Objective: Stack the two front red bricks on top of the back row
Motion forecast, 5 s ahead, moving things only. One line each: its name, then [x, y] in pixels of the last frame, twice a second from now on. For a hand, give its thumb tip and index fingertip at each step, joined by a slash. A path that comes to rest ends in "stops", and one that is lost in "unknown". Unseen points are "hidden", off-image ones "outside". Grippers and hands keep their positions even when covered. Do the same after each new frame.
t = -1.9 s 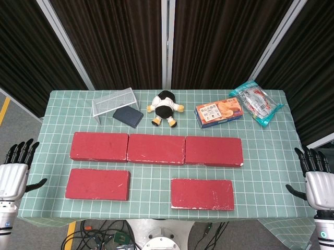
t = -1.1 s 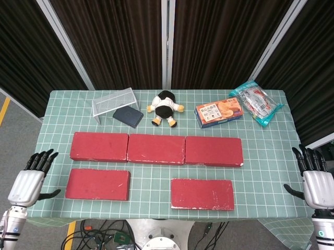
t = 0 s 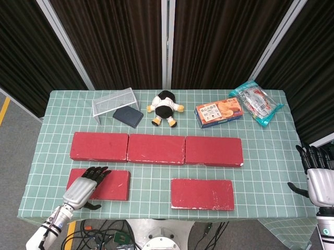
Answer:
red brick: [98, 184] [98, 184] [98, 184] [98, 184] [98, 184] [97, 183] [102, 172] [115, 153] [123, 147] [124, 145] [125, 145]
left robot hand: [101, 206]/[111, 171] [104, 203]/[114, 168] [106, 202]/[115, 168] [107, 202]/[116, 167] [107, 200]/[116, 166] [107, 200]/[116, 165] [111, 189]/[121, 154] [124, 169]/[134, 136] [132, 163]/[142, 131] [133, 160]/[142, 129] [134, 160]/[143, 129]
right robot hand: [288, 183]/[296, 146] [291, 182]/[300, 146] [291, 182]/[301, 146] [291, 182]/[300, 146] [292, 182]/[301, 146] [292, 181]/[301, 145] [292, 181]/[301, 145] [293, 180]/[303, 143] [293, 179]/[305, 142] [295, 177]/[306, 143] [295, 177]/[306, 143]

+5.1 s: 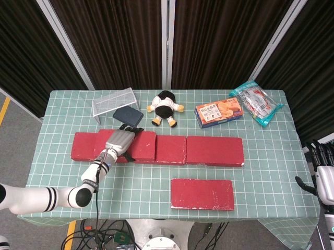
left robot hand: [135, 160]/[144, 129] [136, 160]/[145, 130] [136, 161]/[145, 130] [136, 161]/[145, 129] [136, 161]/[146, 129] [126, 165]/[134, 130] [81, 172]/[81, 133] [54, 183]/[49, 146] [48, 188]/[42, 151] stops
right robot hand: [295, 177]/[306, 143] [296, 177]/[307, 143] [296, 178]/[307, 144] [298, 178]/[309, 144] [298, 178]/[309, 144] [292, 181]/[300, 147] [262, 200]/[258, 162] [231, 213]/[217, 178] [211, 214]/[196, 181] [206, 210]/[195, 176] [205, 208]/[195, 174]

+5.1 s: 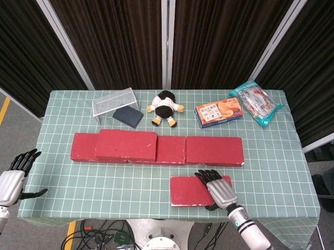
chipped red brick: [201, 191] [201, 190] [200, 176] [197, 151] [193, 144] [189, 146] [187, 147] [186, 147] [185, 147] stops
left robot hand: [47, 190]/[41, 152] [48, 190]/[42, 152] [50, 188]/[43, 150] stops
right robot hand: [205, 207]/[195, 173] [205, 206]/[195, 171] [205, 193]/[194, 157] [202, 167]/[190, 131] [196, 160]/[186, 126] [192, 161]/[184, 127] [191, 161]/[182, 128] [190, 162]/[181, 128] [189, 162]/[180, 129] [188, 162]/[179, 129] [187, 163]/[177, 130]

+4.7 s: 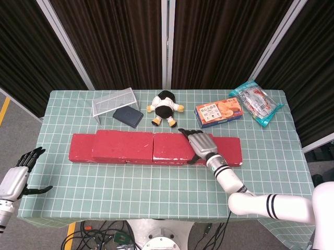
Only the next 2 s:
left robot hand: [52, 186]/[45, 149] [52, 186]/[44, 150] [51, 186]/[44, 150] [49, 183]/[41, 146] [43, 184]/[35, 147]
right robot hand: [187, 162]/[178, 129] [187, 164]/[177, 131] [191, 164]/[180, 130] [213, 163]/[205, 127] [252, 179]/[250, 144]

